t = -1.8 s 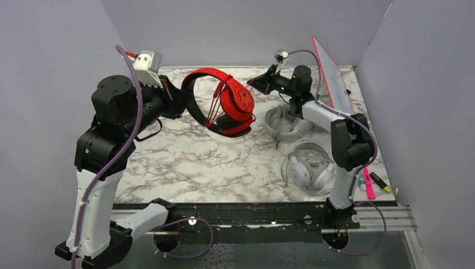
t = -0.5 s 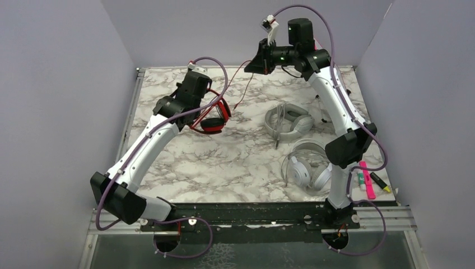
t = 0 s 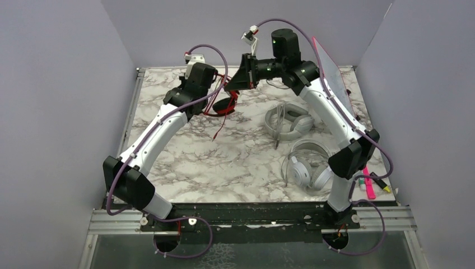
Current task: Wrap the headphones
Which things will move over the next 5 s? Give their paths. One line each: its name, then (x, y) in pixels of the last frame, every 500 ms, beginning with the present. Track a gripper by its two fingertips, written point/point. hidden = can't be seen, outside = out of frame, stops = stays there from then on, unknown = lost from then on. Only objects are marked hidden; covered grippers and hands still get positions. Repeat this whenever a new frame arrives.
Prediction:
red headphones: (220, 95) (232, 71) (235, 60) (234, 56) (233, 51) (232, 52) (231, 52) (231, 52) (232, 51) (233, 84) (228, 140)
robot's left gripper: (190, 94)/(190, 94) (210, 80)/(210, 80) (213, 72)/(213, 72) (213, 69)/(213, 69) (210, 63)/(210, 63) (208, 64)/(208, 64) (207, 63)/(207, 63) (206, 63)/(206, 63) (205, 61)/(205, 61) (216, 65)/(216, 65) (222, 114)/(222, 114)
robot's right gripper: (224, 90)/(224, 90) (221, 104)/(222, 104) (230, 99)/(231, 99) (231, 99)/(232, 98) (228, 106)/(230, 105) (227, 108)/(231, 106) (229, 114)/(234, 110) (232, 115)/(238, 110) (236, 119)/(237, 119) (250, 117)/(250, 117) (247, 116)/(247, 115)

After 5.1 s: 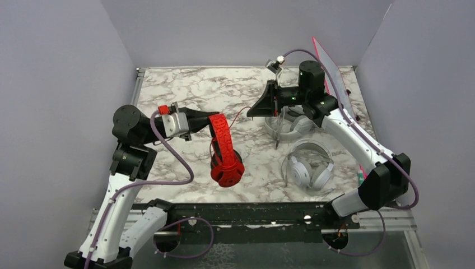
red headphones: (226, 151) (227, 121) (231, 112) (239, 109) (246, 106) stops
robot's left gripper: (221, 114)/(221, 114) (216, 94)/(216, 94) (215, 87)/(215, 87) (225, 84)/(225, 84) (233, 80)/(233, 80) (235, 79)/(235, 79) (236, 80)/(236, 80) stops
robot's right gripper: (248, 113)/(248, 113) (251, 111)/(252, 111) (253, 106)/(253, 106) (250, 103)/(251, 102) (247, 101)/(248, 101) (250, 107)/(250, 107) (250, 110)/(251, 108) (251, 106)/(254, 101) (250, 104)/(257, 97) (249, 102)/(257, 95) (248, 100)/(255, 95)

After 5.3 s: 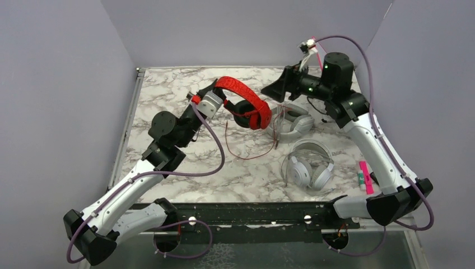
red headphones: (244, 103) (232, 88) (238, 78) (240, 70) (239, 68) (233, 86) (224, 115) (224, 93) (235, 62) (241, 60) (243, 81)
robot's left gripper: (220, 80)/(220, 80) (204, 86)/(204, 86) (218, 85)/(218, 85) (216, 79)/(216, 79) (215, 77)/(215, 77) (215, 88)/(215, 88) (198, 107)/(198, 107) (195, 89)/(195, 89) (205, 66)/(205, 66) (213, 60)/(213, 60) (217, 77)/(217, 77)
robot's right gripper: (263, 89)/(274, 84) (258, 109)/(265, 102) (237, 144)/(237, 128) (220, 140)/(223, 123) (209, 138)/(210, 129) (244, 106)/(244, 106) (256, 85)/(256, 85) (240, 101)/(240, 101) (223, 112)/(224, 111) (223, 105)/(223, 105) (234, 115)/(234, 113)

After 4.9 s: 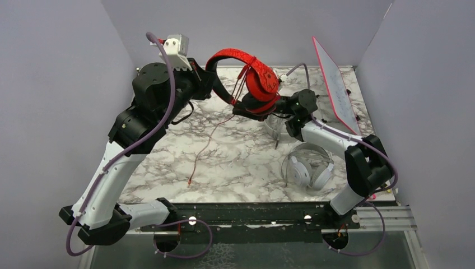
red headphones: (244, 85) (237, 67) (231, 52) (230, 50) (229, 50) (227, 50) (226, 49) (223, 48) (228, 58) (232, 98) (223, 121)
robot's left gripper: (216, 73)/(216, 73) (209, 73)/(209, 73) (204, 63)/(204, 63) (203, 60)/(203, 60) (202, 60)/(202, 60) (200, 60)/(200, 60) (200, 60)/(200, 60) (191, 56)/(191, 56) (200, 61)/(200, 61) (205, 108)/(205, 108) (187, 128)/(187, 128)
robot's right gripper: (233, 111)/(233, 109) (223, 113)/(224, 108) (236, 126)/(240, 113) (224, 152)/(222, 134) (233, 144)/(238, 126) (220, 161)/(221, 141) (219, 154)/(219, 153) (245, 158)/(245, 157) (237, 147)/(237, 146) (253, 105)/(253, 105) (250, 75)/(250, 75)

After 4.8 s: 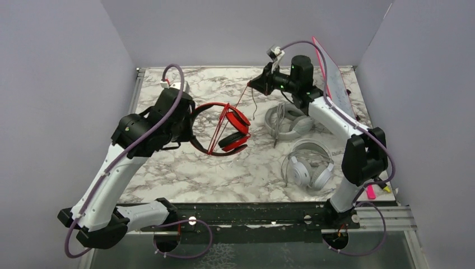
red headphones: (222, 129) (223, 109) (230, 82) (235, 65) (238, 69) (240, 80) (241, 109) (244, 130) (251, 143) (259, 152) (262, 153)
robot's left gripper: (192, 132)/(192, 132) (191, 119)/(191, 119) (208, 92)/(208, 92) (213, 68)/(213, 68) (215, 65)/(215, 65) (217, 84)/(217, 84) (217, 104)/(217, 104) (220, 116)/(220, 116) (234, 137)/(234, 137) (239, 149)/(239, 149) (240, 143)/(240, 143)
robot's right gripper: (249, 83)/(250, 83) (247, 80)/(248, 80) (219, 114)/(219, 114) (225, 115)/(225, 114) (235, 119)/(236, 118) (247, 113)/(247, 112) (255, 122)/(255, 122) (253, 129)/(253, 129) (258, 137)/(258, 138) (259, 144)/(260, 144) (258, 137)/(258, 137)

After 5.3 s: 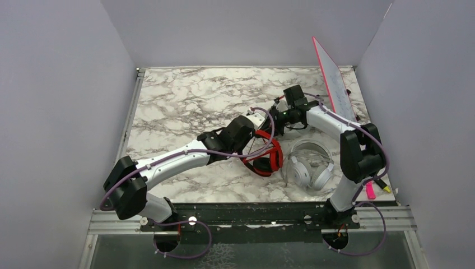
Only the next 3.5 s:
red headphones: (262, 153) (261, 154) (259, 154) (255, 152) (250, 149) (247, 149) (248, 155) (253, 163)
robot's left gripper: (241, 142)/(241, 142) (240, 140)/(240, 140) (237, 140)/(237, 140) (235, 135)/(235, 135) (231, 129)/(231, 129) (227, 127)/(227, 127) (228, 143)/(228, 143) (231, 158)/(231, 158)
robot's right gripper: (256, 135)/(257, 135) (259, 136)/(260, 136) (259, 140)/(259, 140) (261, 141)/(261, 140) (260, 139)/(261, 139) (260, 128)/(267, 127) (268, 99)/(285, 99) (279, 106)/(297, 103)

